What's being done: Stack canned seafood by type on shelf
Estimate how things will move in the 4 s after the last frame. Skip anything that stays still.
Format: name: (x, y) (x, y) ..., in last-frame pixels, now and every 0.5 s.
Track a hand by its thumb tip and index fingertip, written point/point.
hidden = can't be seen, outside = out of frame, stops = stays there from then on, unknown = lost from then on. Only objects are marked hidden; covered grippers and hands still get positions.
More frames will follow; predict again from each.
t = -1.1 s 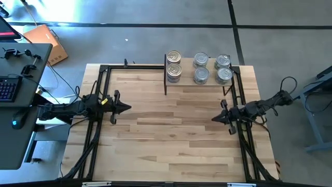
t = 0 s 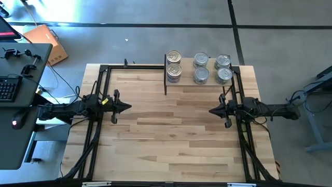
human hand: outside outside outside outside outside outside (2, 122)/(8, 113) (6, 120)/(13, 112) (7, 119)/(15, 111)

